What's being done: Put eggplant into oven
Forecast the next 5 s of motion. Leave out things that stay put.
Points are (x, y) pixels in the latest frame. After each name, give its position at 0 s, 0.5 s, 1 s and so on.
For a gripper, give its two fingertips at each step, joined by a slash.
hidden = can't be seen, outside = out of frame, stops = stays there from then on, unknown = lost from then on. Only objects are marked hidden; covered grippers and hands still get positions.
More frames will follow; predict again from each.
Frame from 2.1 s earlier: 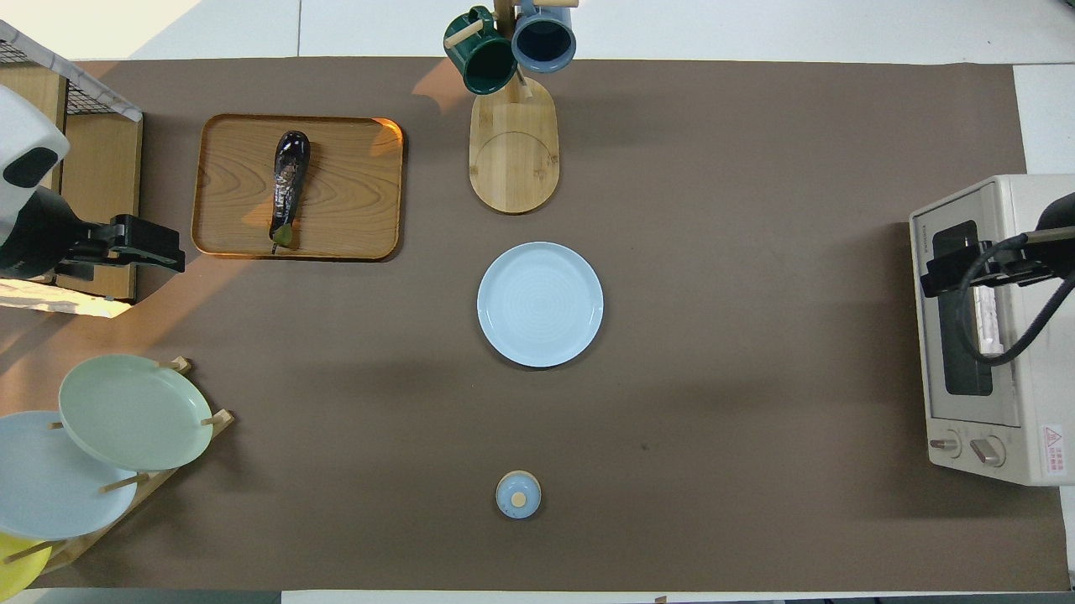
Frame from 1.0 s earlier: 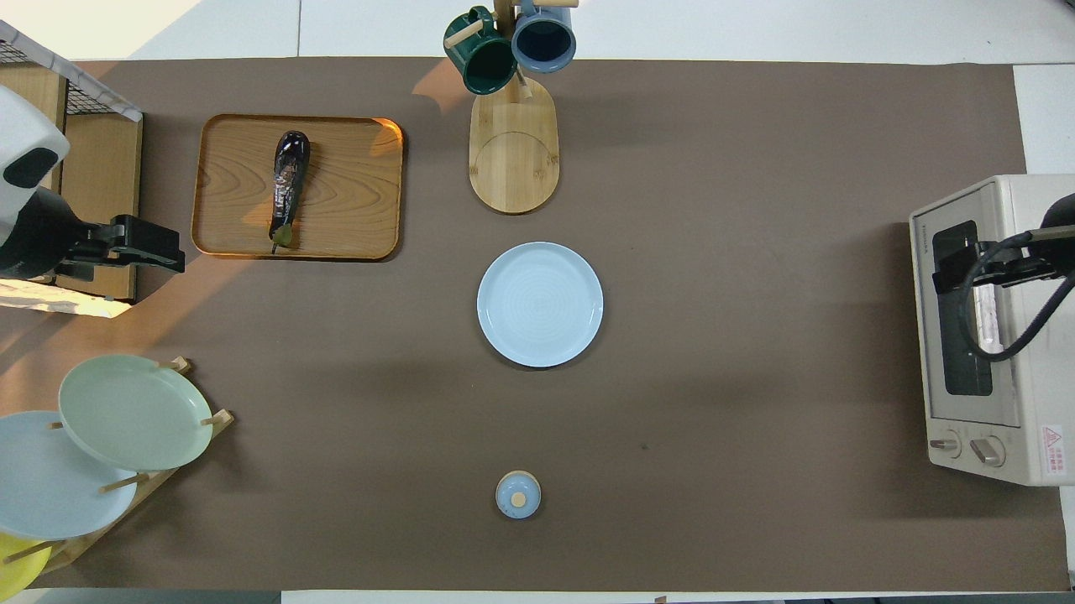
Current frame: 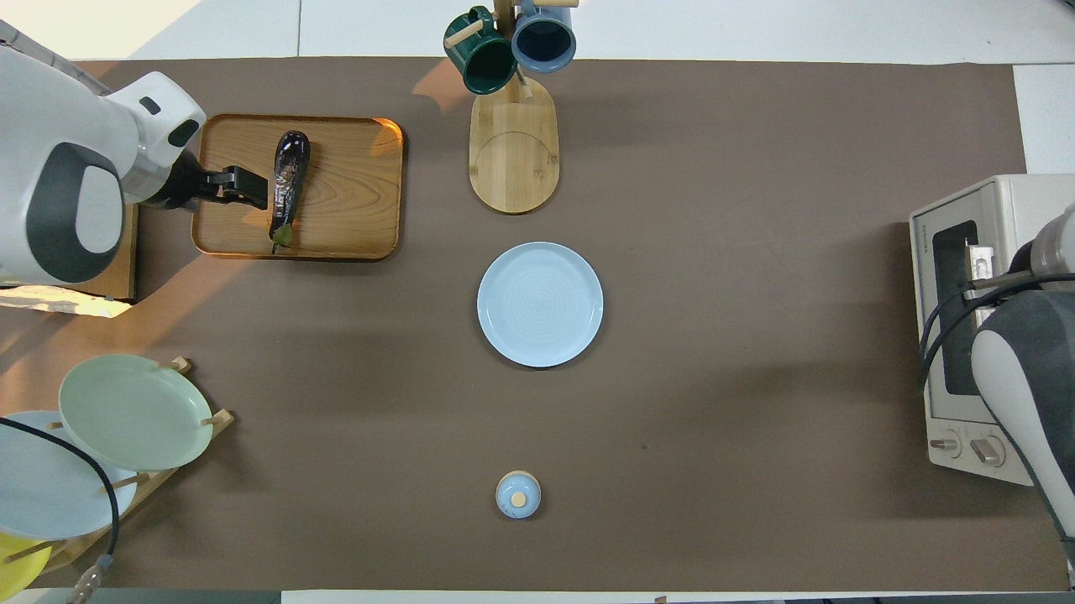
dark purple eggplant: (289, 188) (289, 188) (289, 188) (286, 186) (293, 189) (338, 208) (443, 269) (529, 325) (538, 327) (537, 324) hidden
oven door with glass window: (966, 307) (966, 307) (941, 307) (904, 310) (874, 314) stops
robot's left gripper: (258, 198)/(194, 201) (293, 194)/(237, 191) (293, 193)/(258, 189) (294, 196)/(263, 192) (284, 193)/(266, 190) (300, 205)/(280, 203) (459, 278)/(438, 278) (537, 331)/(518, 332) (546, 330)/(522, 331) (520, 288)/(458, 296) (383, 230)/(316, 238)
robot's right gripper: (998, 297)/(997, 297) (995, 302)/(995, 302) (958, 302)/(957, 302) (847, 295)/(846, 295) (809, 300)/(809, 301) (807, 297)/(806, 297) (805, 284)/(785, 284) (820, 279)/(758, 279) (812, 277)/(750, 278) (795, 271)/(732, 276) (630, 278)/(560, 280)

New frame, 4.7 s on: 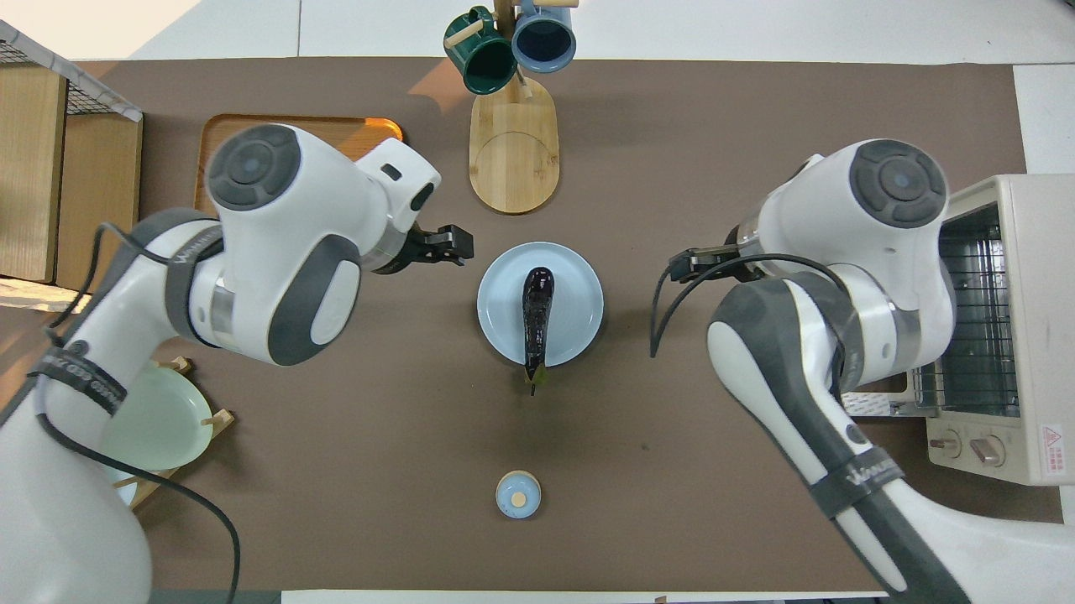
dark purple eggplant: (537, 324) hidden (537, 324) (537, 324) (536, 325) (542, 342) (641, 305) (727, 268) hidden (959, 307) (959, 305)
light blue plate: (539, 304) (539, 304) (539, 304) (539, 304) (538, 305) (543, 324) (645, 305) (732, 282) hidden (955, 310) (957, 309)
robot's left gripper: (457, 253)/(393, 262) (325, 221)/(256, 226) (239, 234)/(162, 238) (230, 260)/(152, 264) (228, 278)/(149, 281) (209, 264)/(125, 266) (207, 269)/(123, 271) (201, 274)/(115, 276) (193, 277)/(107, 281) (183, 281)/(95, 285) (174, 283)/(85, 288)
robot's right gripper: (750, 269)/(684, 274) (534, 303)/(465, 306) (510, 292)/(456, 293) (499, 318)/(463, 319) (495, 330)/(474, 331) (491, 332)/(483, 333) (544, 316)/(542, 317) (699, 304)/(697, 305) (867, 329)/(865, 330) (900, 332)/(898, 333) (904, 331)/(902, 332)

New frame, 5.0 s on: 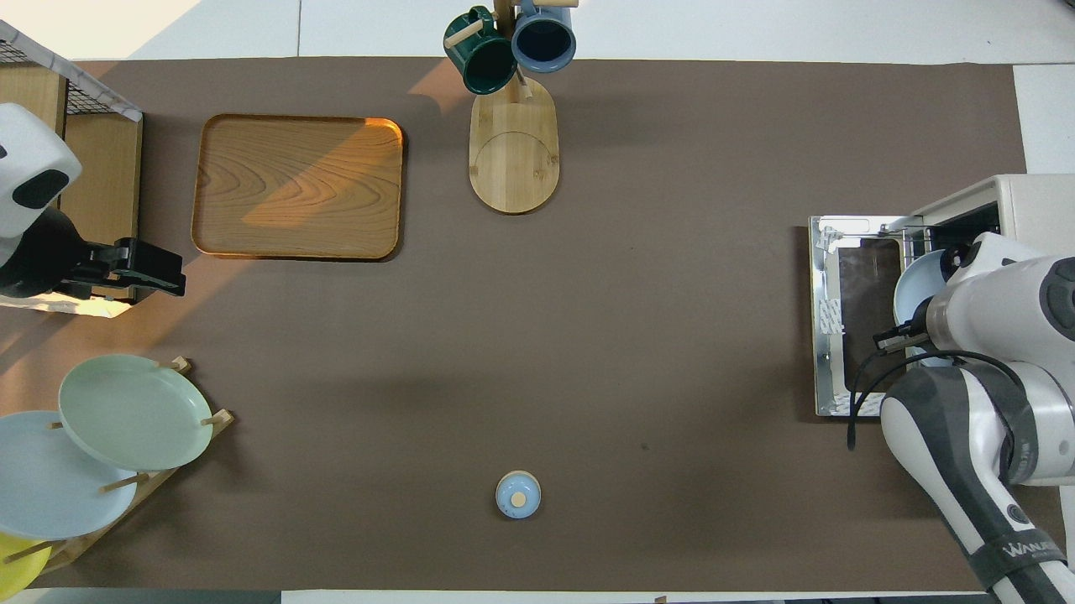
dark purple eggplant: (959, 305) (957, 303) (971, 303) (981, 304) (981, 304) (981, 304) hidden hidden hidden hidden hidden
oven door with glass window: (870, 315) (870, 315) (870, 315) (870, 315) (870, 315) (881, 313) (922, 308) (966, 307) stops
robot's right gripper: (904, 331)/(902, 332) (906, 329)/(892, 333) (816, 304)/(815, 304) (791, 306)/(790, 306) (802, 310)/(802, 311) (811, 309)/(811, 309) (889, 294)/(889, 294) (984, 300)/(983, 301) (1004, 291)/(968, 302) (1029, 282)/(945, 299) (1006, 279)/(925, 297)

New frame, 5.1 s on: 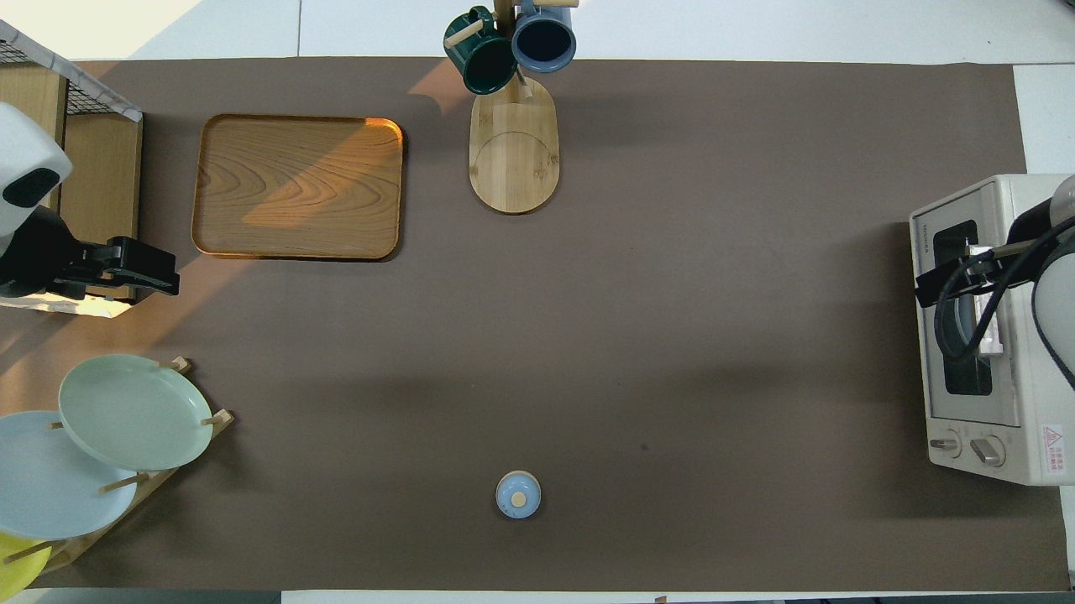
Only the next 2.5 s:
robot's right gripper: (1008, 278)/(926, 296) (1015, 274)/(932, 291) (1033, 266)/(945, 281) (1031, 268)/(942, 275) (1026, 268)/(938, 274) (1018, 265)/(927, 276)

